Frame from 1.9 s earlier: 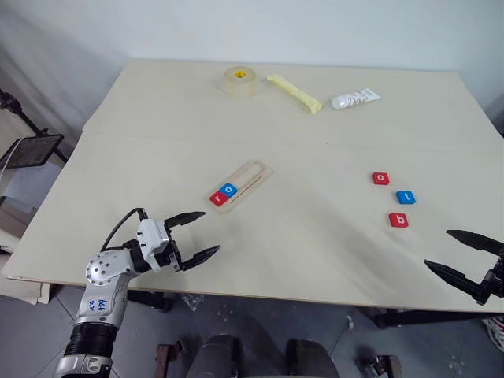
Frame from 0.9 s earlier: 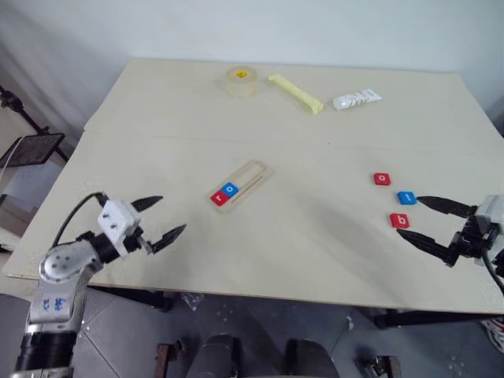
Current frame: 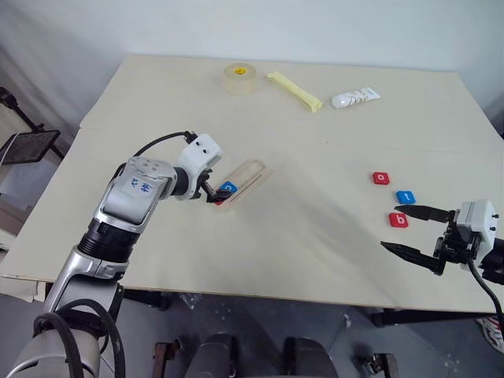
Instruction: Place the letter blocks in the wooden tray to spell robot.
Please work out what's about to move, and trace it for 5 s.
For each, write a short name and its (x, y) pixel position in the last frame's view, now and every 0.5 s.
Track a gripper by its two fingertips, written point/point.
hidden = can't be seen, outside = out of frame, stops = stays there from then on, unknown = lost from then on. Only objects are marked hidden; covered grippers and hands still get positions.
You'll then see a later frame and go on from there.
wooden tray: (239, 187) (241, 186) (244, 185) (253, 184) (275, 178) (321, 205) (330, 231) (329, 239) (329, 239) (329, 239) (324, 238)
red letter r block: (218, 198) (221, 197) (226, 197) (233, 194) (248, 186) (287, 204) (297, 225) (298, 230) (298, 231) (298, 231) (292, 230)
blue letter o block: (228, 190) (231, 188) (235, 189) (243, 187) (262, 180) (305, 203) (314, 226) (315, 232) (315, 233) (315, 233) (310, 232)
left gripper: (213, 171)/(234, 193) (215, 185)/(239, 205) (219, 188)/(243, 205) (226, 186)/(245, 204) (243, 177)/(258, 200) (286, 195)/(295, 221) (297, 215)/(303, 241) (299, 215)/(303, 252) (284, 159)/(292, 201) (260, 89)/(278, 129) (212, 47)/(240, 76)
right gripper: (394, 207)/(380, 242) (399, 212)/(385, 246) (401, 210)/(386, 245) (402, 206)/(386, 241) (402, 211)/(390, 249) (410, 230)/(395, 266) (421, 240)/(401, 274) (423, 242)/(400, 276) (427, 232)/(404, 265) (427, 220)/(406, 254) (417, 217)/(396, 251)

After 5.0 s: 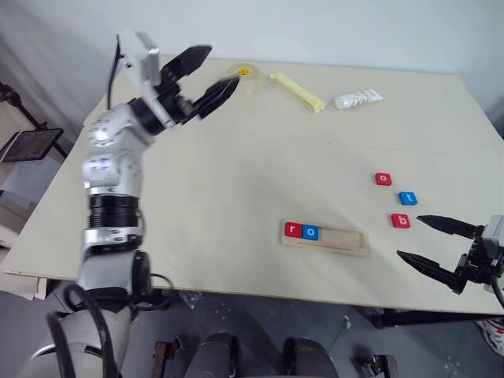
red letter b block: (400, 221) (399, 220) (398, 220) (398, 220) (398, 220) (398, 220) (398, 220) (397, 223) (402, 237) (405, 246) (405, 246)
left gripper: (212, 47)/(240, 76) (232, 164)/(239, 201) (240, 213)/(239, 253) (241, 213)/(241, 255) (244, 212)/(245, 253) (251, 212)/(252, 253) (253, 211)/(255, 252) (254, 209)/(255, 250) (255, 209)/(255, 250) (256, 210)/(256, 251) (255, 214)/(254, 255)
right gripper: (417, 217)/(396, 251) (422, 229)/(396, 254) (441, 243)/(407, 256) (455, 252)/(417, 259) (460, 248)/(421, 254) (437, 220)/(399, 224) (418, 215)/(385, 219) (408, 221)/(386, 221) (413, 234)/(386, 233) (418, 242)/(381, 244) (411, 243)/(386, 269)

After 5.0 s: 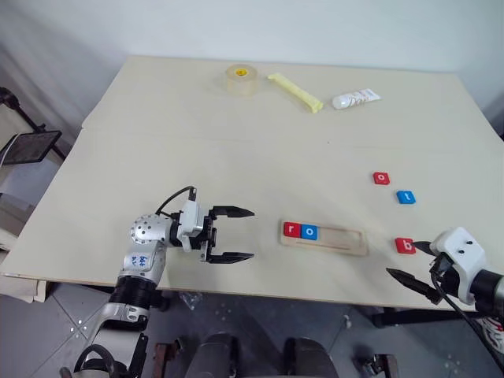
red letter b block: (405, 246) (405, 246) (404, 244) (392, 230) (365, 226) (336, 233) (327, 234) stops
right gripper: (411, 243)/(386, 269) (411, 224)/(401, 255) (402, 234)/(398, 253) (392, 221)/(386, 238) (367, 218)/(361, 235) (336, 224)/(333, 241) (326, 221)/(322, 248) (338, 214)/(331, 246) (439, 215)/(409, 235) (455, 210)/(423, 225) (432, 197)/(400, 208)

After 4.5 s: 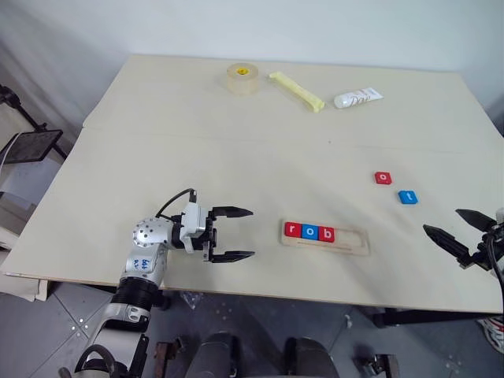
red letter o block: (383, 178) (380, 177) (378, 176) (377, 175) (396, 187) (398, 232) (391, 239) (388, 238) (385, 236) (379, 230) (373, 225)
left gripper: (254, 213)/(255, 253) (253, 215)/(255, 255) (252, 217)/(255, 258) (252, 218)/(254, 259) (252, 218)/(254, 259) (251, 216)/(250, 257) (252, 219)/(250, 259) (254, 222)/(252, 264) (254, 225)/(253, 266) (254, 221)/(255, 262) (254, 217)/(257, 258)
right gripper: (455, 210)/(423, 225) (432, 197)/(400, 208) (409, 184)/(377, 190) (389, 173)/(361, 175) (409, 186)/(384, 187) (410, 232)/(387, 229) (410, 237)/(375, 234) (398, 234)/(380, 258) (388, 224)/(383, 256) (380, 220)/(377, 245) (372, 216)/(371, 235)

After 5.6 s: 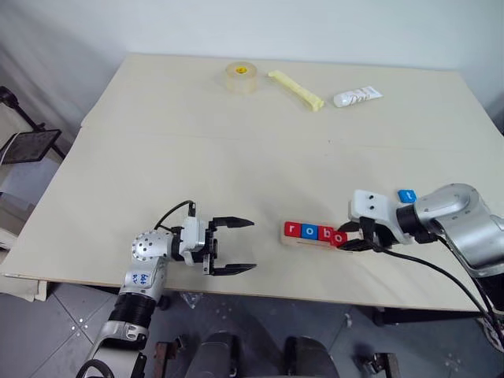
blue letter t block: (407, 196) (407, 196) (407, 196) (407, 196) (409, 198) (402, 194) (408, 197) (408, 202) (411, 208) (407, 221) (399, 234)
left gripper: (254, 224)/(257, 265) (254, 225)/(257, 266) (255, 224)/(257, 266) (255, 220)/(257, 262) (261, 216)/(262, 257) (262, 217)/(262, 258) (259, 222)/(261, 263) (260, 221)/(261, 263) (260, 220)/(262, 262) (263, 221)/(263, 262) (265, 221)/(265, 262)
right gripper: (338, 229)/(337, 247) (343, 225)/(343, 243) (344, 226)/(343, 243) (340, 219)/(338, 250) (410, 214)/(385, 233) (441, 210)/(409, 221) (419, 183)/(383, 185) (419, 194)/(389, 194) (422, 204)/(396, 203) (419, 218)/(395, 217) (415, 229)/(391, 233)

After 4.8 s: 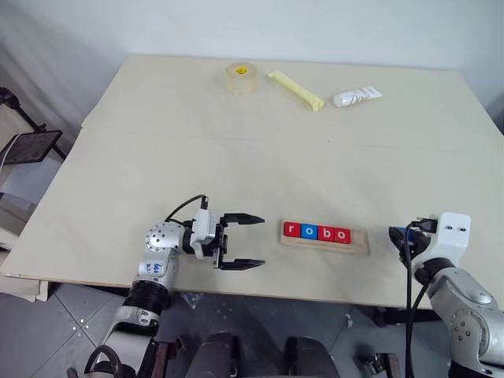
blue letter t block: (401, 234) (397, 235) (394, 236) (395, 237) (389, 232) (377, 232) (363, 238) (358, 237) stops
right gripper: (413, 231)/(389, 228) (418, 226)/(395, 241) (418, 222)/(401, 253) (398, 224)/(398, 254) (388, 223)/(390, 243) (378, 223)/(377, 241) (365, 228)/(364, 246) (358, 228)/(358, 246) (354, 220)/(354, 252) (355, 232)/(354, 249) (356, 240)/(354, 246)

